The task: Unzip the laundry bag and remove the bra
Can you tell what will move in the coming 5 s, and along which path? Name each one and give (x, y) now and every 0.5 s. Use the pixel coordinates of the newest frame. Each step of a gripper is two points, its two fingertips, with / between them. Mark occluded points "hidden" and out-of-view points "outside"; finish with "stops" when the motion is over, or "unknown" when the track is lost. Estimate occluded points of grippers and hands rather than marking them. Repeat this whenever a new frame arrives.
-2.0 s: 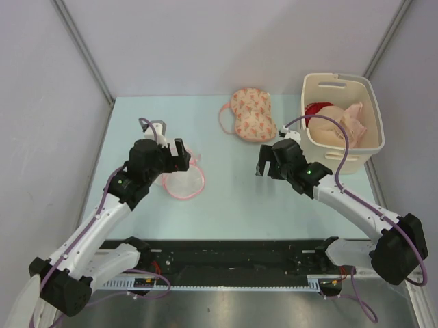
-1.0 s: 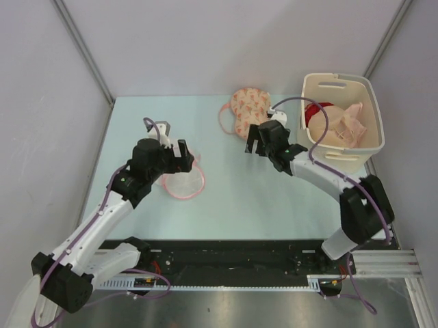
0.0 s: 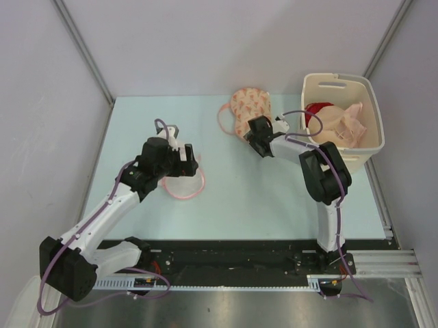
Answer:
peach floral laundry bag: (252, 115) (245, 126) (240, 158) (238, 159) (233, 159) (233, 159) (233, 159) (233, 159) (235, 159) (245, 180) (250, 189)
robot's left gripper: (175, 164)/(197, 165) (173, 164)/(195, 165) (180, 167)/(201, 168) (183, 167)/(204, 168) (177, 157)/(199, 158) (203, 168)/(225, 174) (226, 164)/(248, 171) (214, 152)/(235, 155) (230, 152)/(230, 152) (231, 169)/(247, 176) (229, 162)/(243, 165)
robot's right gripper: (250, 138)/(260, 148) (244, 149)/(244, 149) (244, 183)/(260, 189) (268, 171)/(281, 176) (227, 187)/(240, 187) (279, 158)/(294, 163) (301, 160)/(317, 167) (302, 164)/(317, 170) (304, 167)/(319, 174) (303, 168)/(318, 175) (300, 169)/(315, 175)

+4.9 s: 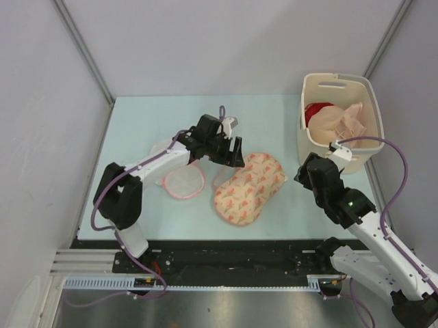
peach floral laundry bag: (250, 189) (250, 189) (246, 169) (244, 150) (239, 141) (233, 134) (231, 132) (231, 132) (233, 135) (245, 145) (258, 167)
robot's left gripper: (229, 162)/(244, 165) (236, 175)/(244, 176) (244, 158)/(244, 158) (237, 135)/(237, 135) (226, 123)/(226, 123) (221, 121)/(221, 121) (220, 121)/(220, 121) (221, 121)/(221, 121) (221, 124)/(221, 124) (214, 118)/(225, 132) (210, 114)/(224, 131)
robot's right gripper: (301, 169)/(316, 175) (300, 169)/(315, 175) (302, 168)/(318, 174) (299, 162)/(315, 166) (286, 158)/(297, 155) (278, 168)/(289, 160) (261, 162)/(271, 154) (253, 152)/(259, 147) (253, 144)/(255, 142) (254, 139)/(254, 139) (269, 158)/(269, 158)

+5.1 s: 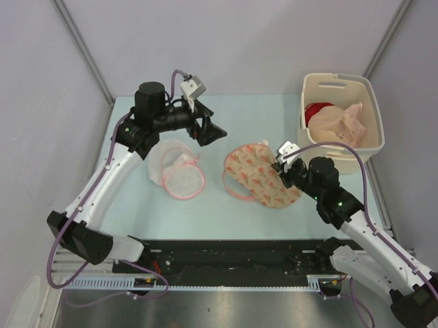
peach floral laundry bag: (261, 176) (265, 182) (268, 184) stops
robot's left gripper: (215, 115)/(227, 133) (244, 137)/(252, 158) (253, 153)/(257, 163) (254, 160)/(254, 160) (251, 156)/(251, 156) (251, 157)/(251, 157) (249, 159)/(249, 159) (248, 159)/(248, 159) (248, 158)/(248, 158) (244, 146)/(250, 162) (250, 124)/(254, 135)
robot's right gripper: (272, 164)/(272, 164) (274, 170)/(274, 170) (274, 172)/(274, 172) (271, 173)/(284, 160) (269, 157)/(280, 144) (266, 162)/(277, 145) (258, 153)/(258, 153) (257, 156)/(260, 151) (257, 159)/(264, 148) (259, 154)/(259, 154) (262, 158)/(262, 158)

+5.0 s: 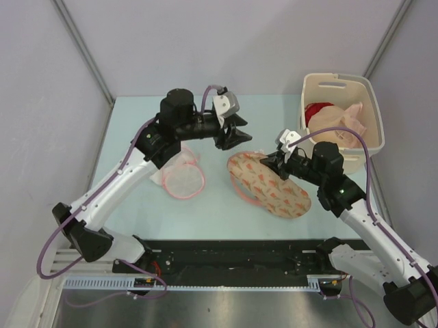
robot's left gripper: (249, 125)/(253, 137) (255, 142)/(258, 149) (258, 149)/(259, 153) (256, 156)/(256, 156) (245, 152)/(245, 152) (253, 139)/(255, 146) (261, 145)/(262, 152) (261, 147)/(262, 153) (263, 152)/(263, 152) (256, 154)/(256, 154) (260, 142)/(263, 152)

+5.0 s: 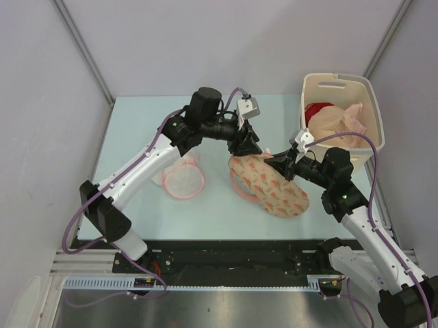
peach floral laundry bag: (268, 185) (268, 186) (269, 187) (272, 184) (273, 185) (273, 185) (266, 182) (262, 177) (259, 178) stops
robot's left gripper: (260, 142)/(263, 152) (265, 145)/(268, 157) (267, 154)/(267, 154) (262, 145)/(266, 165) (260, 146)/(263, 165) (259, 161)/(259, 161) (254, 159)/(254, 159) (251, 155)/(251, 155) (251, 155)/(251, 155) (251, 155)/(251, 155) (246, 143)/(252, 159)
robot's right gripper: (266, 158)/(266, 157) (266, 159)/(266, 159) (267, 159)/(267, 159) (269, 158)/(269, 158) (269, 162)/(270, 162) (271, 162)/(271, 162) (267, 161)/(273, 149) (258, 160)/(262, 150) (258, 158)/(260, 153) (257, 158)/(262, 148) (256, 158)/(256, 158)

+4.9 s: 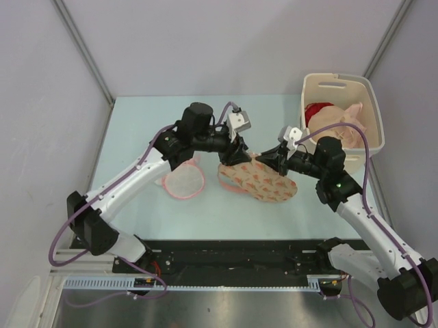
peach floral laundry bag: (258, 178) (257, 181) (258, 181) (260, 182) (259, 182) (260, 182) (262, 178) (263, 174) (233, 168) (234, 167) (238, 169)
robot's left gripper: (248, 149)/(251, 158) (249, 127)/(254, 147) (253, 153)/(259, 157) (257, 164)/(258, 163) (258, 160)/(258, 159) (257, 160)/(257, 160) (244, 154)/(244, 154) (221, 155)/(221, 155) (225, 138)/(225, 138) (233, 146)/(233, 146) (237, 154)/(237, 154)
robot's right gripper: (257, 156)/(257, 156) (256, 162)/(256, 162) (257, 163)/(257, 163) (258, 164)/(258, 164) (258, 162)/(258, 162) (258, 163)/(258, 163) (262, 156)/(262, 156) (275, 146)/(275, 146) (261, 151)/(276, 142) (243, 155)/(262, 133) (242, 163)/(254, 148)

